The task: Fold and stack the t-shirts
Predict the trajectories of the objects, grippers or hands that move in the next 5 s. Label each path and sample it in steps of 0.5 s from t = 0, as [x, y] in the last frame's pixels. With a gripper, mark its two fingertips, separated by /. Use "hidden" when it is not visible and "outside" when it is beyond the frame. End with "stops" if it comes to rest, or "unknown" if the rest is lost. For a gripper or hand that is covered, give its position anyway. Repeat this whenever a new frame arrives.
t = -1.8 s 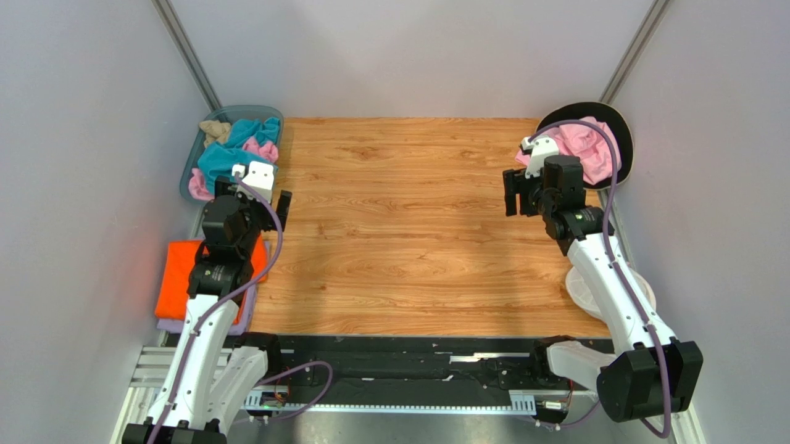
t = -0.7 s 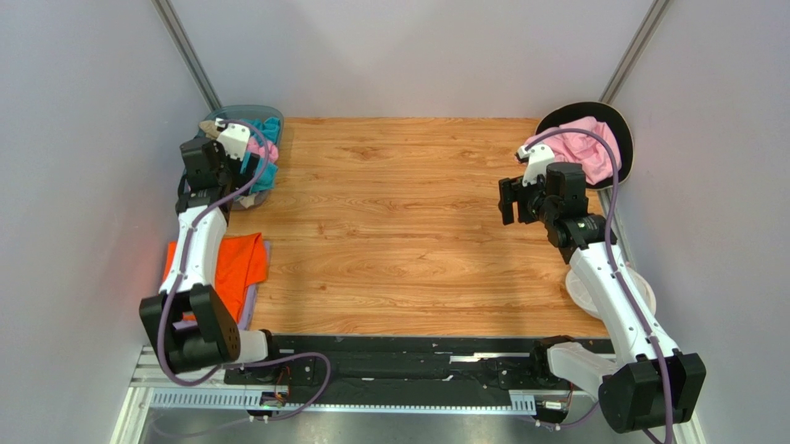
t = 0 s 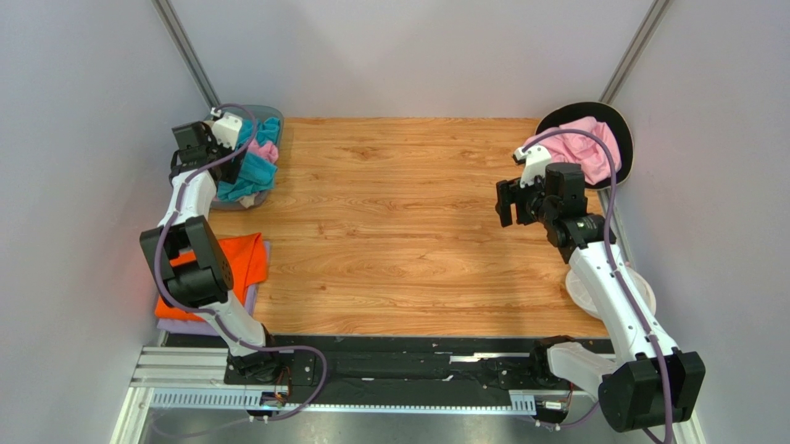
teal t-shirt: [242, 158] [244, 154] [255, 158] [306, 195] [356, 228] [400, 216] [435, 203] [438, 211] stops
robot's left gripper: [206, 160]/[233, 170] [227, 163]/[227, 163] [224, 103]/[224, 103] [282, 112]/[282, 112] [381, 174]/[381, 174] [428, 142]/[428, 142] [443, 126]/[466, 152] [352, 144]/[379, 169] [310, 185]/[336, 207] [306, 193]/[332, 215] [303, 197]/[328, 219]
robot's right gripper: [497, 208]/[525, 198] [496, 209]/[523, 200] [494, 211]/[521, 202] [493, 213]/[520, 204] [493, 215]/[519, 206] [493, 220]/[519, 210] [492, 222]/[518, 212] [458, 236]/[478, 221] [420, 234]/[433, 218] [400, 246]/[410, 230] [396, 245]/[404, 231]

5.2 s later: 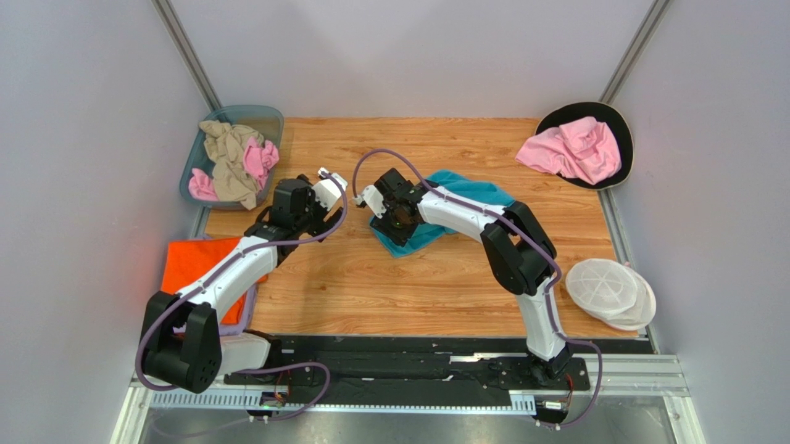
robot's left gripper: [302, 199]/[327, 220] [303, 200]/[328, 221] [315, 209]/[337, 231] [321, 210]/[341, 231] [353, 197]/[369, 218] [357, 195]/[373, 215] [345, 189]/[363, 209] [336, 190]/[354, 209] stops
robot's right gripper: [397, 243]/[404, 233] [399, 236]/[401, 232] [406, 226]/[406, 226] [413, 213]/[413, 213] [431, 203]/[432, 203] [431, 206]/[432, 205] [426, 230]/[431, 223] [437, 237]/[442, 229] [433, 241]/[440, 231] [431, 245]/[439, 233] [436, 228]/[436, 228]

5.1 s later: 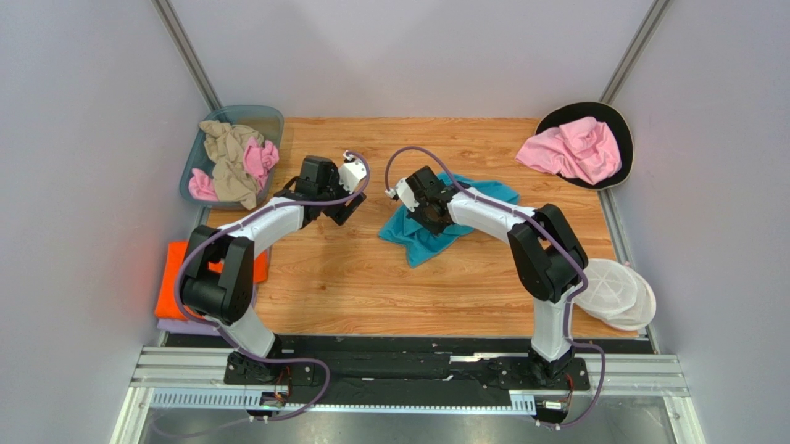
teal t-shirt: [442, 217] [442, 217] [442, 218] [442, 218] [438, 210] [429, 194] [445, 181] [455, 192] [459, 238] [445, 232] [444, 230]
robot's left gripper: [333, 193]/[351, 212] [358, 197]/[375, 216] [370, 221]/[386, 236] [381, 228]/[392, 240] [387, 228]/[387, 228] [355, 137]/[355, 137] [329, 110]/[329, 110] [284, 143]/[284, 143] [315, 175]/[315, 175] [343, 192]/[343, 192] [341, 175]/[341, 175]
robot's right gripper: [437, 227]/[437, 227] [442, 211]/[442, 211] [454, 209]/[454, 209] [462, 210]/[462, 210] [485, 194]/[485, 194] [529, 140]/[529, 140] [567, 85]/[567, 85] [617, 92]/[617, 92] [564, 129]/[564, 129] [506, 162]/[512, 157] [495, 182]/[515, 168]

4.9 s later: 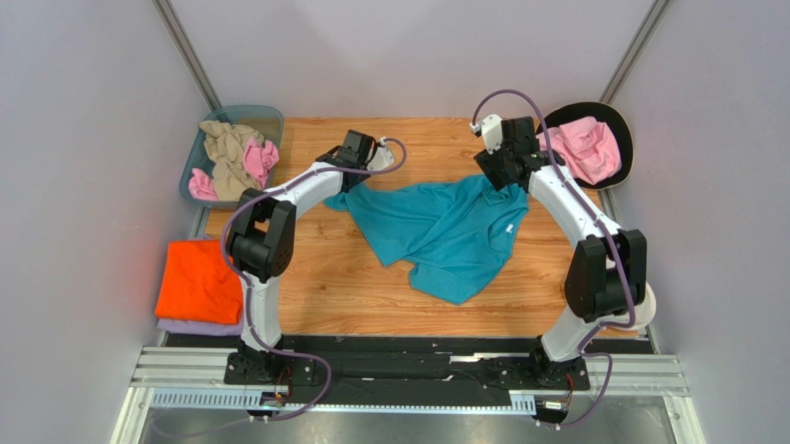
robot's left gripper: [341, 177]/[341, 177] [328, 160]/[345, 185] [337, 172]/[356, 199] [349, 194]/[364, 220] [350, 201]/[364, 227] [351, 202]/[364, 228] stops
robot's right gripper: [496, 179]/[516, 165] [465, 243]/[481, 224] [486, 211]/[505, 198] [485, 189]/[500, 179] [494, 194]/[506, 186] [498, 190]/[506, 185] [504, 182]/[504, 182] [519, 149]/[519, 149] [526, 171]/[526, 171] [512, 231]/[519, 227] [507, 247]/[523, 236]

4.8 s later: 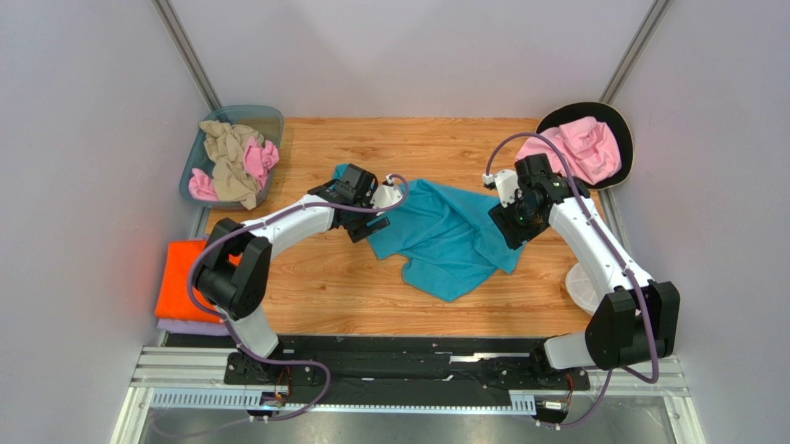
robot's left gripper: [351, 208]/[363, 233] [350, 208]/[363, 233] [350, 208]/[362, 233] [350, 211]/[362, 236] [350, 211]/[362, 236] [357, 222]/[368, 248] [368, 229]/[377, 255] [370, 237]/[380, 263] [374, 242]/[383, 268] [377, 248]/[383, 266] [382, 255]/[382, 255]
robot's right gripper: [510, 246]/[526, 235] [506, 275]/[519, 263] [504, 279]/[514, 268] [504, 278]/[513, 269] [507, 273]/[507, 273] [514, 251]/[514, 251] [516, 249]/[516, 249] [517, 252]/[517, 252] stops

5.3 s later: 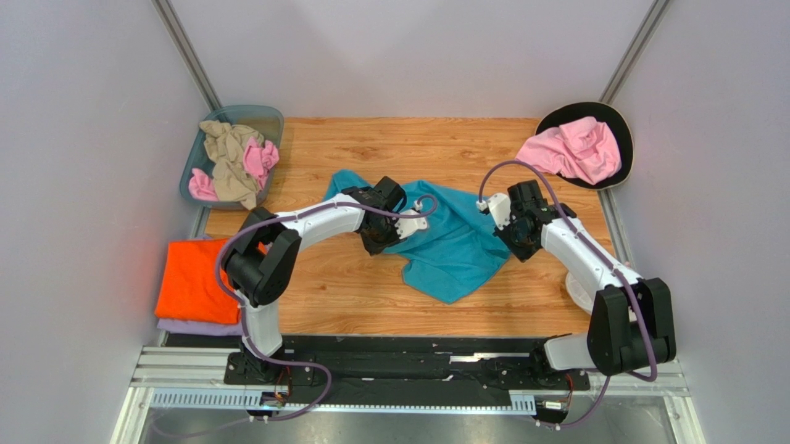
teal t-shirt: [436, 233] [442, 236] [444, 210] [437, 191] [429, 183] [413, 173] [412, 169] [417, 168] [413, 231] [412, 241] [412, 242]
robot's left gripper: [379, 253]/[379, 253] [374, 205]/[374, 205] [320, 112]/[320, 112] [297, 133]/[297, 133] [254, 141]/[254, 141] [259, 83]/[259, 83] [262, 53]/[262, 53] [296, 198]/[296, 198] [296, 251]/[296, 251] [290, 279]/[294, 288] [290, 267]/[295, 276]
robot's right gripper: [520, 255]/[520, 255] [525, 213]/[525, 213] [554, 128]/[554, 128] [583, 118]/[583, 118] [633, 138]/[633, 138] [585, 86]/[585, 86] [596, 37]/[596, 37] [544, 184]/[544, 184] [525, 257]/[525, 257] [531, 289]/[533, 285] [528, 307]/[547, 281]

